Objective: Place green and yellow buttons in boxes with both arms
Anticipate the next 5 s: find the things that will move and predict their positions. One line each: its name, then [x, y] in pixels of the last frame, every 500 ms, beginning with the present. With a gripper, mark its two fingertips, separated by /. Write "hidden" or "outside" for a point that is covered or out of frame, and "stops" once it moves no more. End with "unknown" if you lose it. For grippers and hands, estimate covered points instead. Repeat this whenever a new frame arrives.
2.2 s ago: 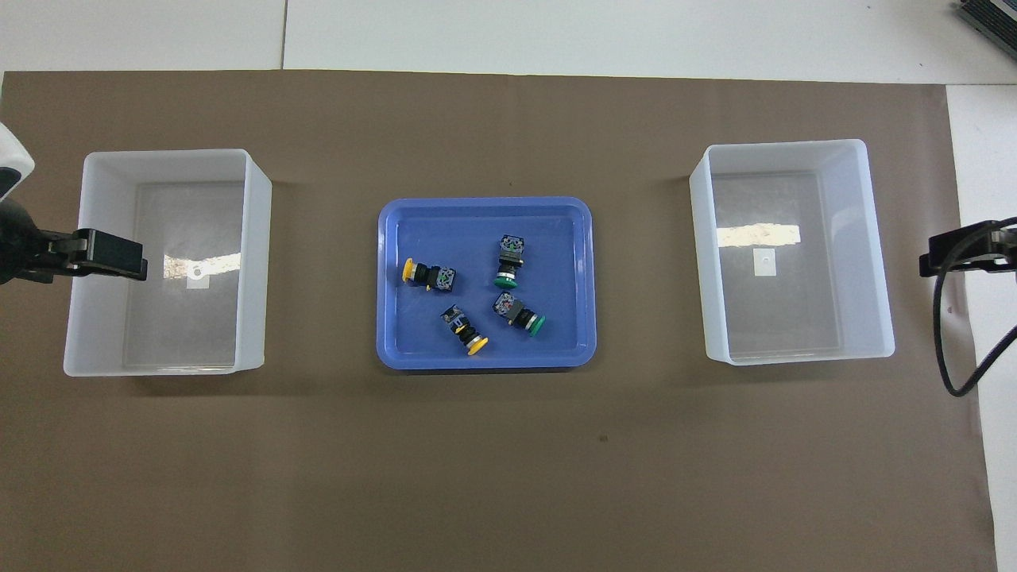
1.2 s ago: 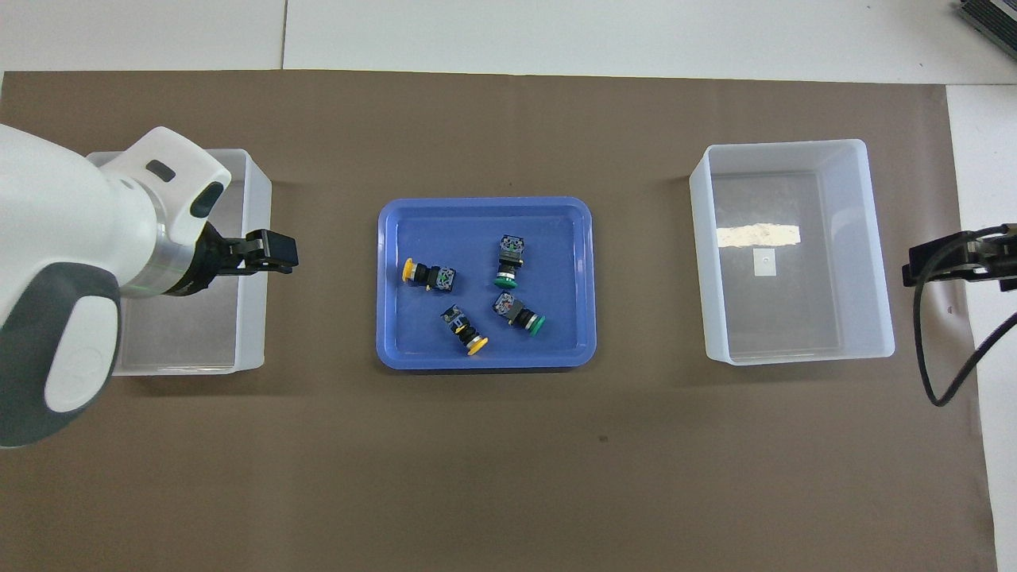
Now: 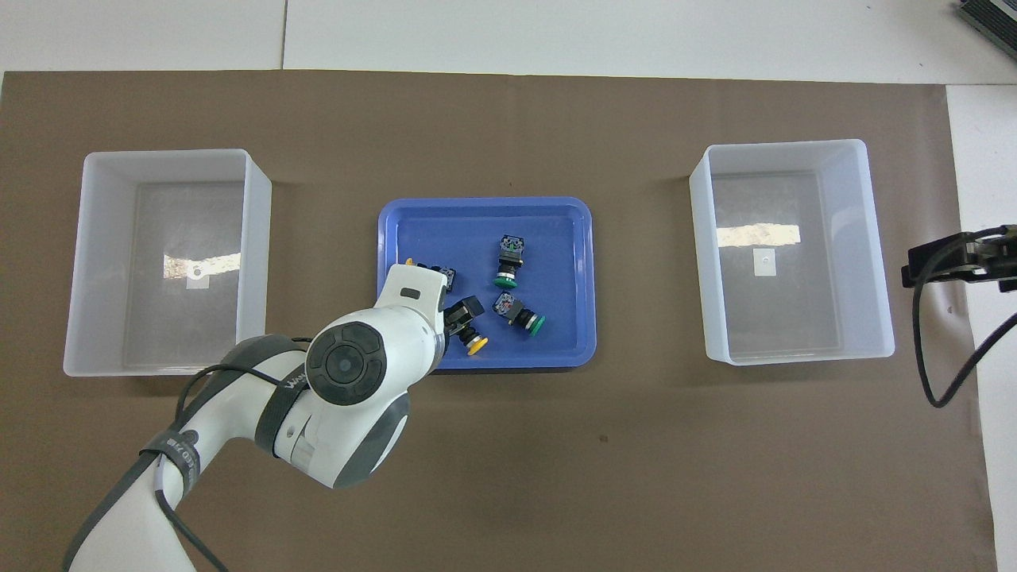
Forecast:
yellow push button: [464, 331] [464, 331] [464, 331] [448, 307] [338, 260] [225, 243] [198, 259] [214, 264] [214, 264] hidden hidden
green push button: [508, 262] [508, 262] [508, 262] [508, 262] [508, 262] [508, 262] [508, 262] [508, 262] [508, 262] [508, 262] [592, 224]
robot's left gripper: [467, 311]/[419, 342] [477, 304]/[433, 333] [477, 309]/[450, 329] [464, 302]/[447, 314] [352, 231]/[332, 246] [205, 224]/[182, 231] [211, 251]/[187, 255] [203, 222]/[152, 231] [280, 196]/[238, 225] [352, 195]/[335, 241] [401, 222]/[399, 271]
robot's right gripper: [1001, 281]/[910, 277] [1001, 282]/[910, 278] [1001, 282]/[910, 278] [984, 279]/[893, 276] [819, 254]/[739, 244] [635, 245]/[573, 230] [556, 265]/[500, 253] [541, 251]/[486, 242] [538, 249]/[485, 245] [525, 249]/[502, 247] [600, 203]/[573, 198]

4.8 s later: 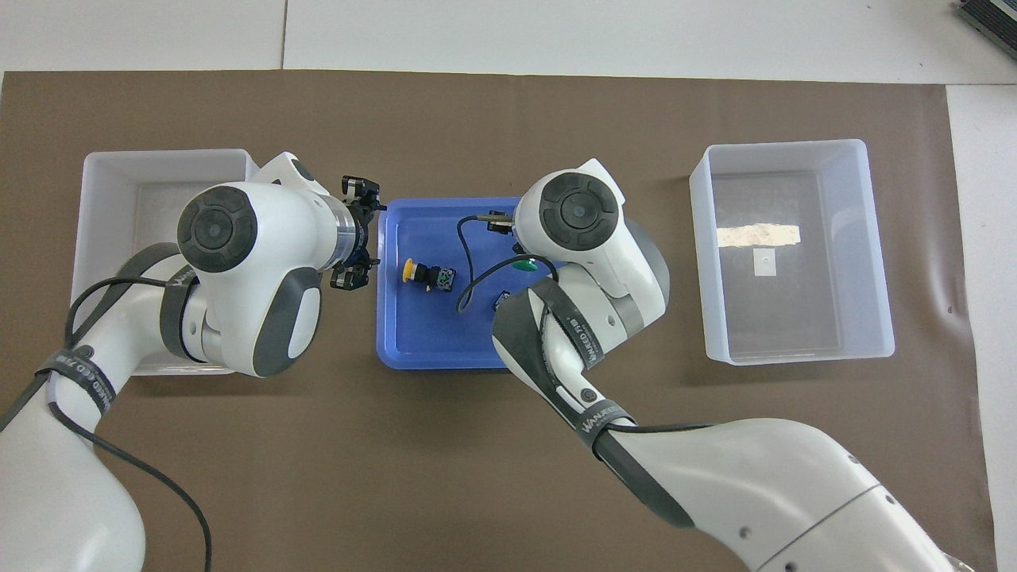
yellow push button: [429, 275] [429, 275] [429, 275] [429, 276] [403, 239] [260, 184] [155, 202] [142, 259] [158, 268] stops
green push button: [526, 245] [675, 198] [779, 216] [788, 237] [776, 241] [772, 241] hidden [772, 241] stops
robot's left gripper: [378, 206]/[372, 255] [426, 248]/[424, 295] [431, 252]/[430, 298] [433, 264]/[432, 288] [409, 227]/[409, 253] [263, 168]/[259, 197] [167, 197]/[144, 216] [153, 255]/[128, 262] [157, 263]/[123, 271] [115, 240]/[61, 249] [97, 246]/[32, 251]
robot's right gripper: [545, 231]/[520, 228] [693, 182]/[664, 177] [795, 198]/[767, 198] [802, 222]/[777, 222] [795, 226]/[768, 227] [813, 212]/[755, 215] [723, 202]/[662, 215] [584, 244]/[528, 264] [549, 270]/[498, 293] [541, 285]/[492, 309] [532, 293]/[505, 308]

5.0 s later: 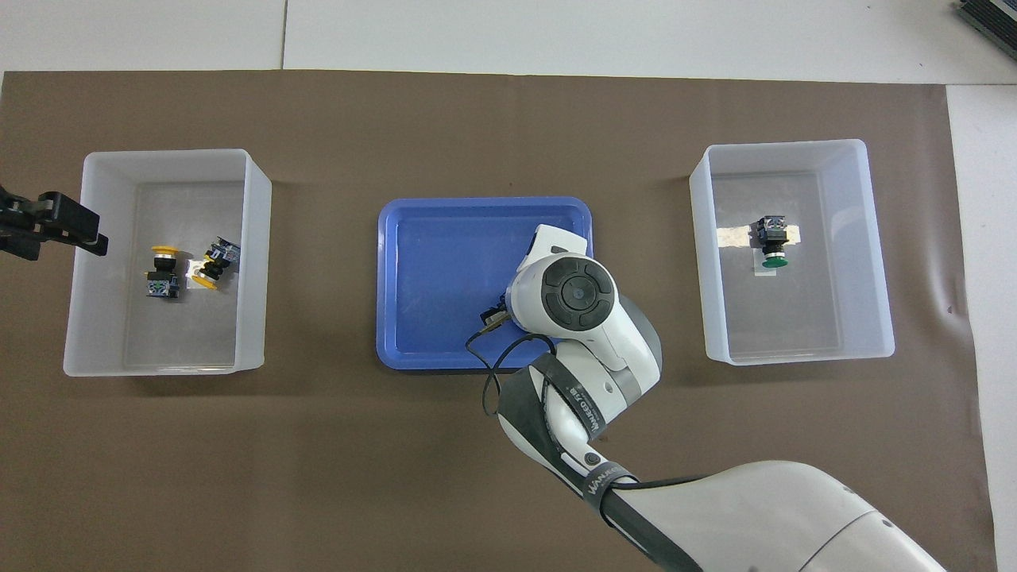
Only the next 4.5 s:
green push button: hidden hidden [655, 235] [758, 243] [769, 274] [756, 283] stops
robot's left gripper: [96, 245]/[31, 251] [126, 276]/[53, 275] [151, 303]/[74, 302] [141, 279]/[55, 278] [138, 256]/[52, 255] stops
robot's right gripper: [532, 293]/[505, 308] [540, 279]/[517, 290] [656, 214]/[627, 219] [787, 220]/[758, 222] [782, 261]/[756, 261] [799, 255]/[751, 254] [868, 203]/[799, 200] [952, 229]/[869, 220] outside/[954, 247] outside/[940, 259]

